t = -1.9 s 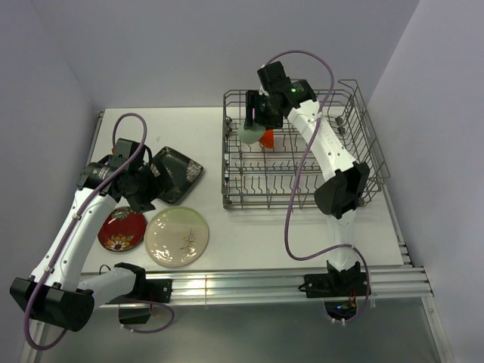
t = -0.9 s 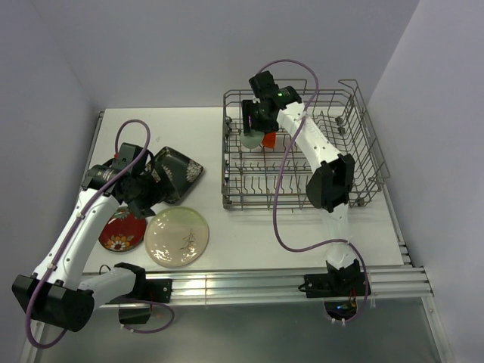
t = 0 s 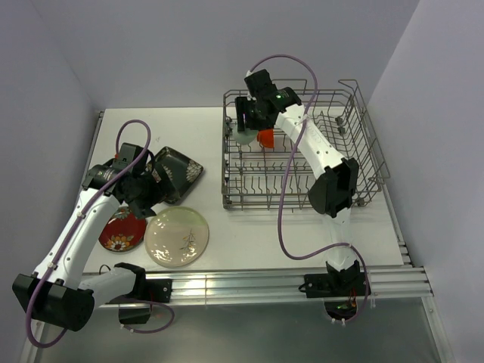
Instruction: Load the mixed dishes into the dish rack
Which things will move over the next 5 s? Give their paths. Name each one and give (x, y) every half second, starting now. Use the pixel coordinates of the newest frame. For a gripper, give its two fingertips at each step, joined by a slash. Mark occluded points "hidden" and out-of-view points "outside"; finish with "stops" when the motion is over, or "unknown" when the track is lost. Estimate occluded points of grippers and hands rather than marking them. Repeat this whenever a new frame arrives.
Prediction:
black square floral plate: (174, 175) (174, 175) (174, 175) (174, 175) (174, 175) (174, 175) (174, 175) (174, 175) (176, 171) (173, 178) (170, 184)
robot's left gripper: (156, 213)/(178, 197) (156, 214)/(178, 197) (157, 215)/(179, 198) (158, 223)/(180, 207) (157, 208)/(177, 192) (166, 202)/(180, 187) (159, 202)/(170, 188) (156, 199)/(163, 189) (159, 190)/(162, 186) (156, 190)/(158, 187) (151, 199)/(153, 197)
robot's right gripper: (240, 131)/(258, 129) (240, 135)/(257, 133) (237, 138)/(254, 136) (232, 131)/(255, 129) (255, 138)/(280, 137) (279, 158)/(305, 156) (286, 165)/(313, 163) (289, 164)/(316, 162) (285, 166)/(313, 164) (255, 165)/(281, 158) (194, 191)/(213, 171)

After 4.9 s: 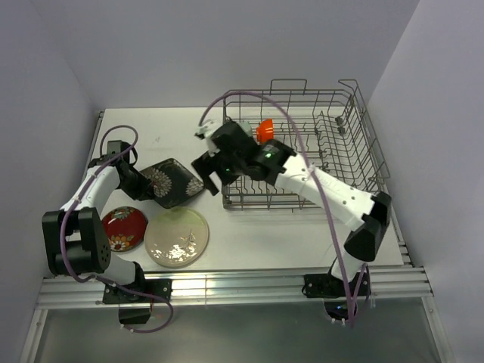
black square floral plate: (171, 183) (169, 188) (171, 190) (172, 187) (175, 187) (176, 187) (172, 182) (166, 176) (166, 168) (178, 149) (198, 115)
robot's left gripper: (152, 197)/(153, 195) (152, 203)/(153, 202) (153, 200)/(154, 199) (155, 196)/(155, 196) (156, 198)/(157, 197) (159, 191)/(159, 190) (157, 186)/(158, 186) (130, 173)/(144, 150) (116, 160)/(129, 134) (110, 157)/(125, 131) (124, 179)/(138, 154)
robot's right gripper: (207, 185)/(227, 167) (172, 210)/(187, 187) (167, 212)/(180, 188) (167, 212)/(177, 189) (165, 203)/(176, 183) (168, 195)/(173, 187) (169, 192)/(170, 190) (166, 185)/(168, 183) (164, 176)/(165, 174) (176, 150)/(178, 149) (199, 109)/(202, 109)

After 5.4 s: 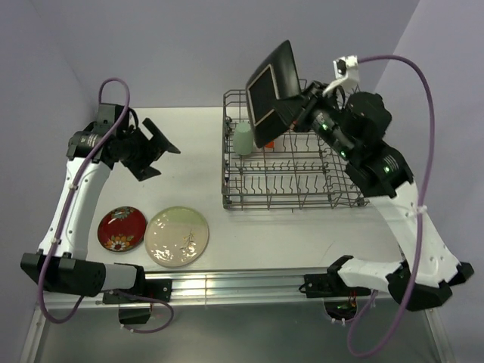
black square floral plate: (272, 94) (275, 151) (273, 151) (270, 154) (269, 166) (266, 166) (262, 163) stops
robot's left gripper: (160, 171)/(178, 151) (170, 170)/(190, 152) (170, 180)/(191, 164) (172, 181)/(193, 166) (171, 185)/(193, 170) (169, 191)/(191, 177) (164, 211)/(187, 198) (157, 214)/(181, 206) (143, 218)/(164, 206) (133, 225)/(151, 212) (133, 221)/(133, 221)
robot's right gripper: (272, 101)/(274, 101) (274, 152)/(277, 152) (271, 149)/(273, 150) (266, 154)/(269, 154) (265, 169)/(267, 169) (261, 168)/(263, 168) (243, 170)/(264, 167) (250, 163)/(275, 157) (258, 183)/(283, 174) (265, 185)/(290, 175) (269, 184)/(294, 175)

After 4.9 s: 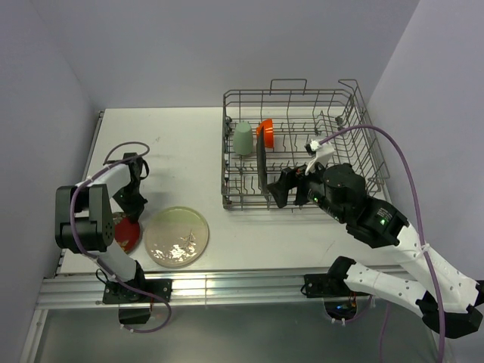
small red floral plate: (119, 233) (127, 199) (139, 188) (147, 178) (167, 147) (185, 105) (195, 86) (196, 82) (199, 82) (209, 84) (261, 94)
robot's left gripper: (134, 221)/(135, 220) (134, 190)/(134, 190) (143, 175)/(144, 175) (151, 162)/(151, 162) (164, 128)/(164, 128) (171, 92)/(171, 91) (172, 76)/(172, 75) (169, 77)/(169, 77) (172, 80)/(171, 79) (189, 102)/(170, 83) (153, 127)/(163, 102)
robot's right gripper: (269, 184)/(294, 175) (266, 185)/(291, 175) (263, 186)/(288, 176) (247, 186)/(270, 174) (231, 142)/(253, 139) (229, 115)/(237, 132) (238, 97)/(230, 120) (240, 68)/(225, 89) (223, 66)/(214, 76) (221, 76)/(221, 76) (273, 76)/(272, 79)

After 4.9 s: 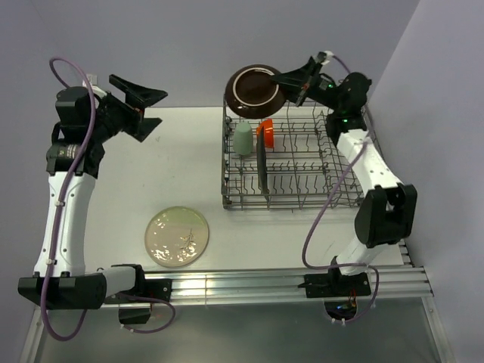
small red floral plate: (256, 92) (298, 114) (293, 166) (291, 165) (286, 160) (284, 174) (279, 172) stops
robot's left gripper: (160, 119)/(165, 94) (145, 179)/(167, 162) (153, 201)/(176, 187) (157, 200)/(179, 186) (159, 206)/(180, 192) (158, 211)/(179, 196) (155, 218)/(177, 202) (164, 221)/(183, 203) (173, 206)/(191, 191) (179, 221)/(187, 213) (184, 219)/(186, 217)
robot's right gripper: (268, 79)/(267, 81) (302, 102)/(304, 103) (292, 153)/(295, 154) (288, 152)/(291, 153) (284, 149)/(286, 150) (278, 167)/(280, 167) (270, 168)/(295, 171) (290, 185)/(312, 188) (290, 184)/(312, 188) (298, 185)/(320, 188) (292, 181)/(315, 182)

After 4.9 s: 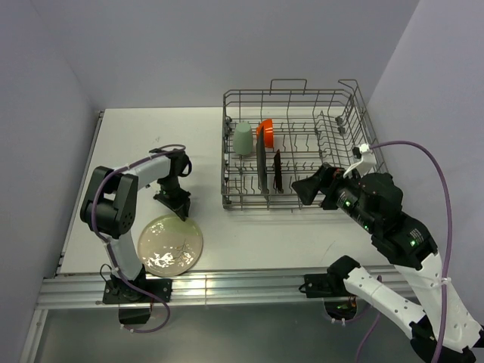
cream and green round plate: (170, 245) (166, 223) (158, 208) (157, 215) (161, 220) (167, 228) (172, 233) (175, 230) (169, 223) (152, 201) (235, 134)
robot's left gripper: (184, 219)/(186, 217) (178, 185)/(179, 184) (172, 181)/(173, 181) (173, 192)/(174, 192) (181, 198)/(181, 198) (190, 208)/(190, 208) (198, 216)/(198, 216) (200, 213)/(202, 212) (162, 162)/(187, 144) (106, 179)/(121, 152) (110, 183)/(125, 158)
robot's right gripper: (293, 182)/(316, 184) (261, 177)/(287, 169) (206, 219)/(228, 195) (201, 264)/(202, 237) (196, 261)/(189, 239) (191, 260)/(180, 241) (181, 249)/(172, 235) (185, 239)/(183, 236) (183, 234)/(181, 232) (151, 212)/(153, 208) (228, 121)/(233, 120)

